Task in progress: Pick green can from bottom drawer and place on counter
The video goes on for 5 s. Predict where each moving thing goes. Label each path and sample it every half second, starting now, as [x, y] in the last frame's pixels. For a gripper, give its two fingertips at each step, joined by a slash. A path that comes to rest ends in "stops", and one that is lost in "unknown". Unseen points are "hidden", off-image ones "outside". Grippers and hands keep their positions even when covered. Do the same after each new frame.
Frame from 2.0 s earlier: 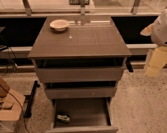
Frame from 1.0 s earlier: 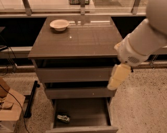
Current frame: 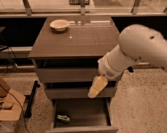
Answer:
robot gripper: [90, 97]/[98, 62] [79, 103]/[88, 73] [73, 110]/[81, 83] [72, 113]/[80, 87] [72, 115]/[81, 90] [72, 117]/[81, 94] [73, 116]/[82, 96] [73, 115]/[81, 97] [71, 115]/[80, 98] [66, 118]/[76, 101] [63, 120]/[73, 104]

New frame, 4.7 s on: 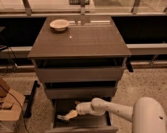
green can: [64, 118] [64, 118] [64, 118] [64, 118] [64, 118] [63, 117] [62, 116] [63, 114] [65, 113] [69, 112] [74, 106]
robot gripper: [65, 119]/[75, 102] [62, 121]/[72, 105] [61, 122]/[72, 106] [60, 123]/[72, 108] [61, 122]/[71, 110] [61, 121]/[68, 113] [61, 119]/[67, 113] [61, 118]/[67, 111] [64, 117]/[68, 110] [69, 116]/[73, 108] [74, 111]/[76, 101]

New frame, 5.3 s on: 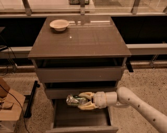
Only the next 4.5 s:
green can: [77, 101] [76, 91] [72, 75] [72, 73] [75, 68] [80, 57] [85, 47] [88, 42] [89, 41] [89, 42]
robot gripper: [78, 107]/[79, 95] [78, 97]/[77, 83] [75, 82]/[73, 66] [76, 80]/[73, 63] [79, 75]/[76, 59] [83, 64]/[81, 49] [89, 53]/[86, 39] [90, 48]/[89, 35] [92, 46]/[91, 34] [91, 49]/[90, 32]

